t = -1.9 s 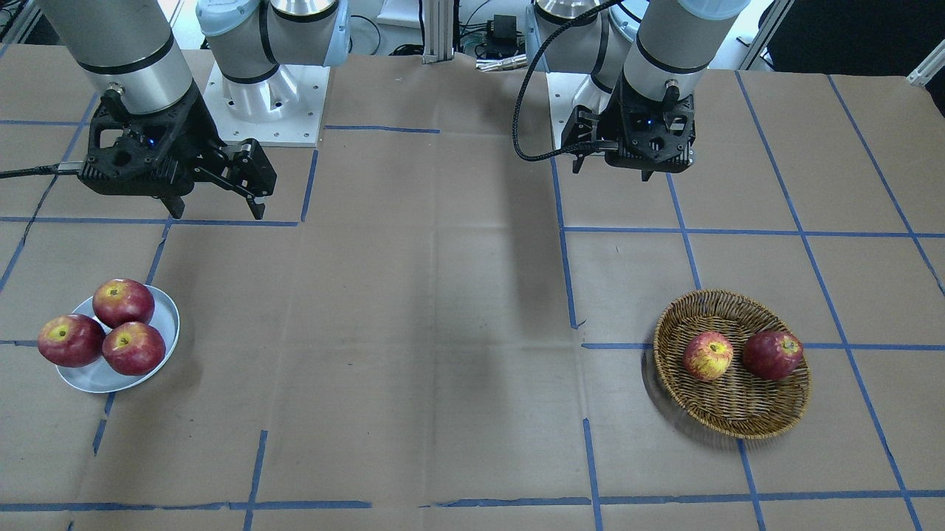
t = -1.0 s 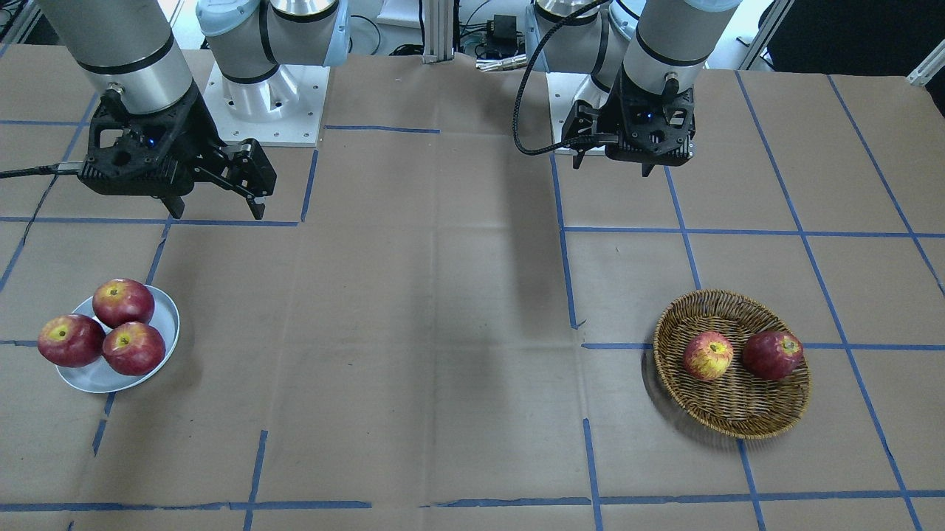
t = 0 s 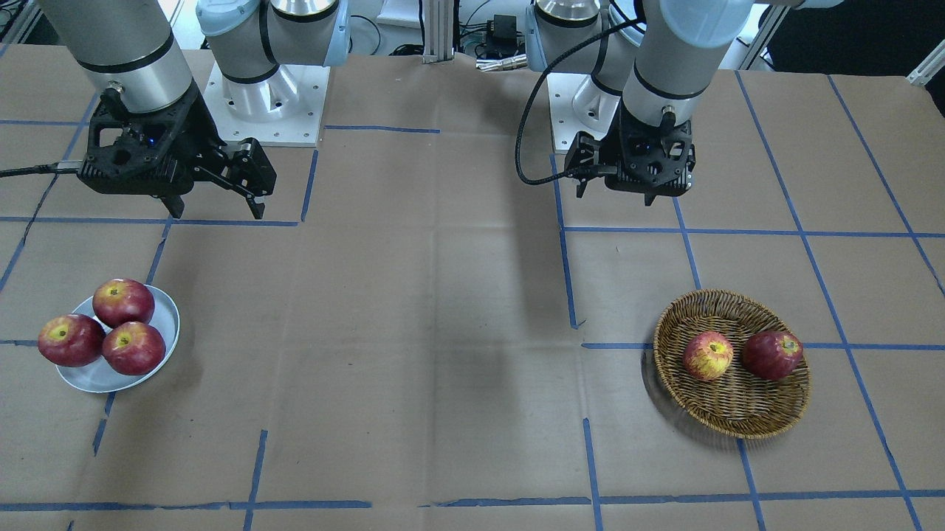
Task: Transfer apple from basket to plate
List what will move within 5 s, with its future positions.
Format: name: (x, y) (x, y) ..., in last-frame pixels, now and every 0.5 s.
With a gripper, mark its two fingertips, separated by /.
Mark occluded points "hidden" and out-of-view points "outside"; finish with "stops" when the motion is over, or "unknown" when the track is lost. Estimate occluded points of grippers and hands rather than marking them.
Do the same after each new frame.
red-yellow apple: (709, 355) (709, 355) (709, 355) (709, 355) (709, 356) (708, 357) (706, 358) (703, 358) (620, 353) (534, 350) (465, 350)
robot's left gripper: (643, 203)/(582, 195) (673, 273)/(617, 258) (726, 331)/(673, 309) (735, 349)/(682, 326) (735, 357)/(683, 333) (732, 367)/(683, 341) (723, 370)/(683, 346) (715, 369)/(685, 352) (654, 361)/(622, 347) (520, 353)/(486, 345) (455, 350)/(423, 345)

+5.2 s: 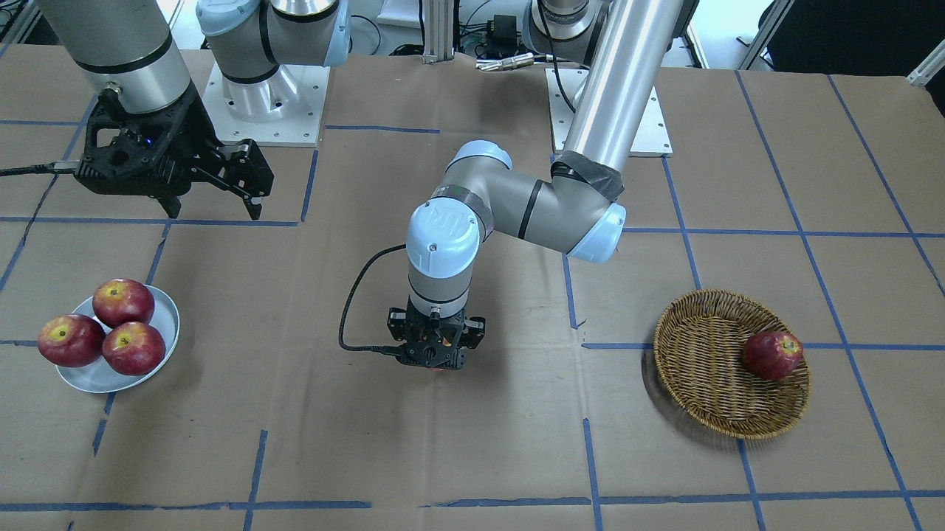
red-yellow apple: (431, 350) (431, 350) (430, 351) (430, 351) (430, 351) (430, 351) (430, 351) hidden hidden hidden (333, 339)
robot's left gripper: (452, 349)/(420, 346) (451, 352)/(417, 348) (459, 348)/(407, 342) (494, 309)/(434, 304) (634, 218)/(566, 215) (660, 172)/(592, 165) (657, 177)/(590, 170) (654, 179)/(587, 172) (643, 178)/(576, 168) stops
robot's right gripper: (255, 214)/(181, 213) (255, 214)/(181, 213) (255, 214)/(181, 213) (255, 214)/(181, 213) (260, 214)/(186, 212) (341, 253)/(271, 250) (433, 315)/(373, 310) (454, 351)/(400, 347) (452, 357)/(404, 353) (441, 360)/(407, 357) (343, 337)/(304, 335)

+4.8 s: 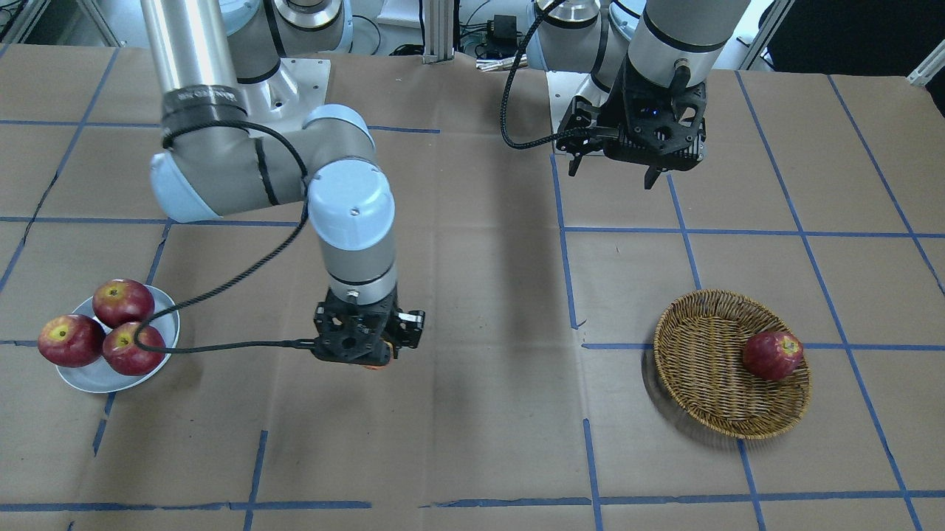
red-yellow apple: (374, 347) (257, 325) (140, 303) (84, 299) (84, 313) stops
robot's right gripper: (394, 351)/(357, 348) (240, 305)/(199, 305) (131, 283)/(89, 289) (112, 313)/(69, 320) (111, 320)/(68, 328) (117, 321)/(75, 329) (121, 318)/(62, 328) (94, 312)/(22, 321) (84, 295)/(2, 306) (164, 245)/(82, 249) (239, 203)/(163, 198)

